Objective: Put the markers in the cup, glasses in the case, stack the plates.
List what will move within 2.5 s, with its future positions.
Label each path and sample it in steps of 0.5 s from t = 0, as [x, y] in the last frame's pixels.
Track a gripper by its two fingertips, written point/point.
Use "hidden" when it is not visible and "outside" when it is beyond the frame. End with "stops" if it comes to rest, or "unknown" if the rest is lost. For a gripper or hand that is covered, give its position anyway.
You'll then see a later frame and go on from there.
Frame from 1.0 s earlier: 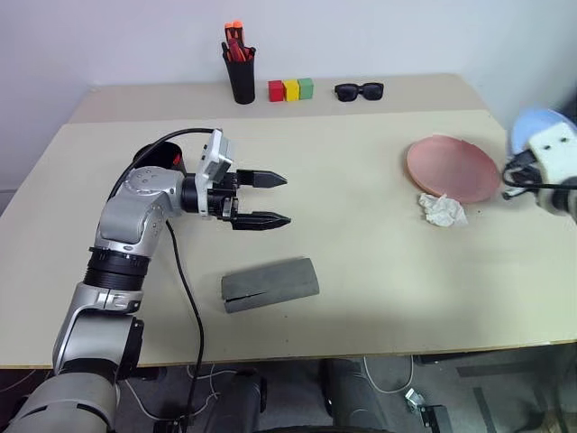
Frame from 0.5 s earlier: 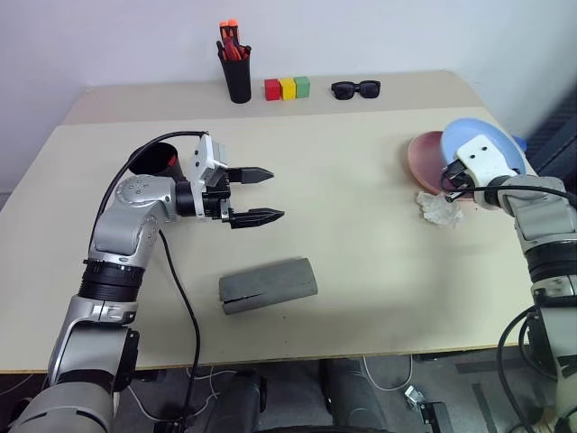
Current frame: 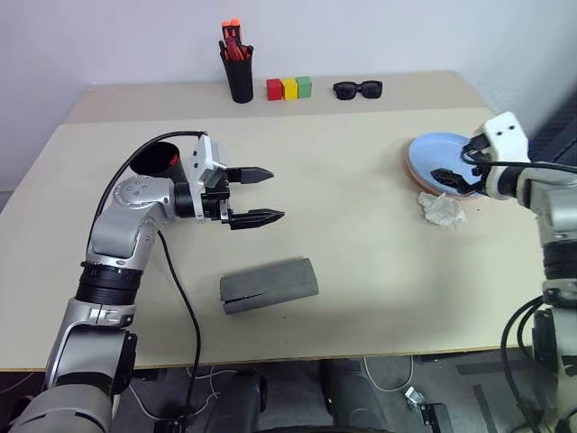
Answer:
crumpled white tissue: [442, 209] [436, 208] [429, 207] [452, 143] [453, 170] [453, 170]
left gripper: [274, 175]/[285, 214] [274, 176]/[285, 215] [275, 178]/[285, 216] [279, 173]/[290, 211] [268, 165]/[283, 204] [245, 171]/[262, 207]
right gripper: [431, 172]/[438, 180] [434, 191]/[441, 197] [431, 209]/[436, 217] [453, 147]/[453, 161] [445, 141]/[451, 152] [391, 165]/[374, 204]

